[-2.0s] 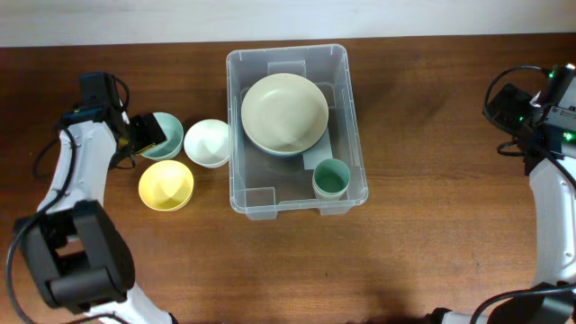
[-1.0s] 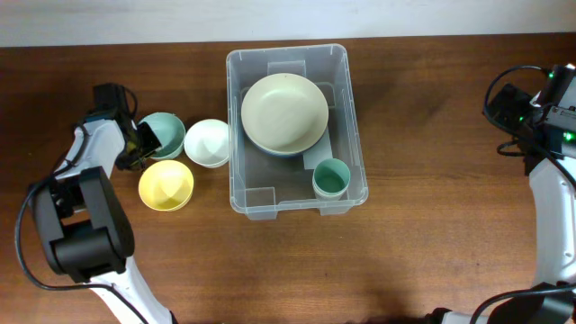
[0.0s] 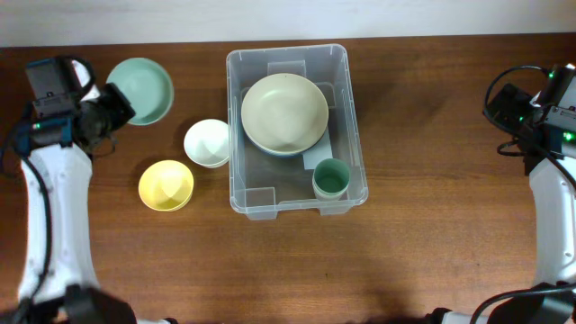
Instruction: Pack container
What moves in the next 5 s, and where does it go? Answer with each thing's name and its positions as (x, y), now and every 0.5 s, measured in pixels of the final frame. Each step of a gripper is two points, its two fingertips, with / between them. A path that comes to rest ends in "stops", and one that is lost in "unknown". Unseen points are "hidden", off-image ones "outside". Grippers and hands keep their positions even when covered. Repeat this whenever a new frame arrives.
small teal bowl: (140, 91) (229, 121) (274, 163) (273, 169) (273, 174) (273, 179) stops
robot's left gripper: (124, 107)/(124, 107) (208, 129)/(208, 129) (248, 163)/(248, 163) (237, 166)/(262, 165) (224, 149)/(250, 146) (172, 145)/(198, 137) (178, 158)/(202, 150) (184, 160)/(207, 153) (184, 157)/(206, 150) (188, 152)/(199, 149) (173, 151)/(180, 149)

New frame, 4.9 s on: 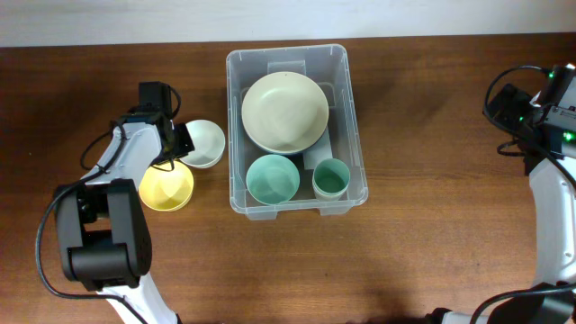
small white bowl: (201, 144) (201, 144) (201, 144) (210, 140) (224, 134) (237, 129) (248, 147) (260, 165) (269, 180) stops
robot's left gripper: (174, 152)/(180, 150) (172, 147)/(180, 144) (172, 148)/(181, 144) (176, 146)/(176, 146) (156, 115)/(156, 115) (215, 131)/(215, 130) (249, 151)/(250, 152) (230, 150)/(251, 150) (177, 149)/(198, 143) (185, 163)/(204, 158) (188, 170)/(200, 166)

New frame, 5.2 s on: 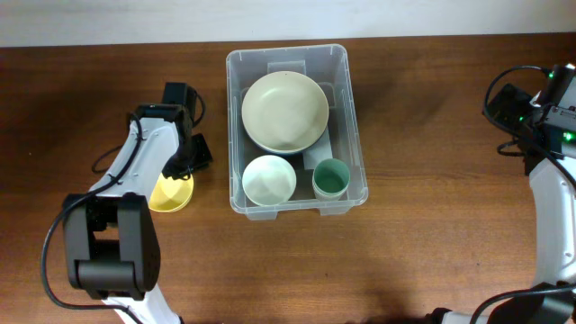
small yellow bowl: (166, 185) (166, 185) (165, 188) (161, 178) (154, 147) (190, 126) (251, 148) (268, 178) stops
robot's left gripper: (186, 174)/(199, 169) (187, 184)/(200, 179) (191, 184)/(198, 181) (185, 183)/(185, 183) (179, 138)/(179, 138) (226, 117)/(226, 117) (285, 156)/(285, 156) (279, 163)/(303, 169) (251, 134)/(280, 137) (136, 128)/(182, 112) (117, 132)/(163, 113)

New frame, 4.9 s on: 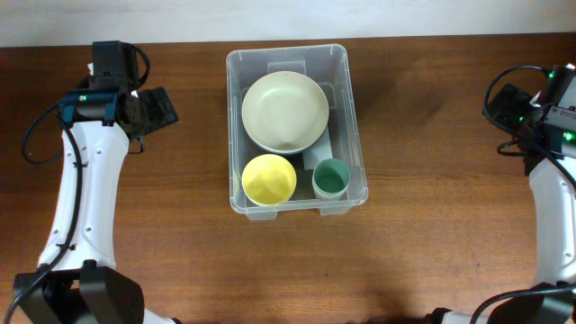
robot's right gripper: (501, 99)/(544, 125) (501, 99)/(544, 125) (501, 99)/(544, 125) (500, 99)/(543, 125) (505, 96)/(549, 123) (517, 77)/(574, 104) (526, 162)/outside (495, 224)/(556, 230) (435, 182)/(483, 184) (416, 186)/(460, 189) (407, 194)/(449, 198)

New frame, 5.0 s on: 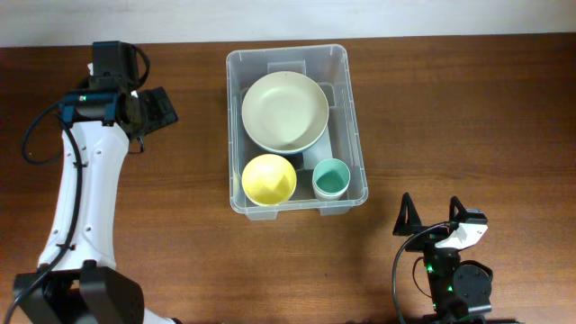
robot's left gripper: (117, 132)/(163, 113) (117, 132)/(163, 113) (117, 132)/(163, 113) (117, 132)/(163, 112) (73, 201)/(132, 173) (99, 268)/(151, 244) (120, 215)/(165, 197) (129, 207)/(179, 199) (133, 208)/(183, 204) stops

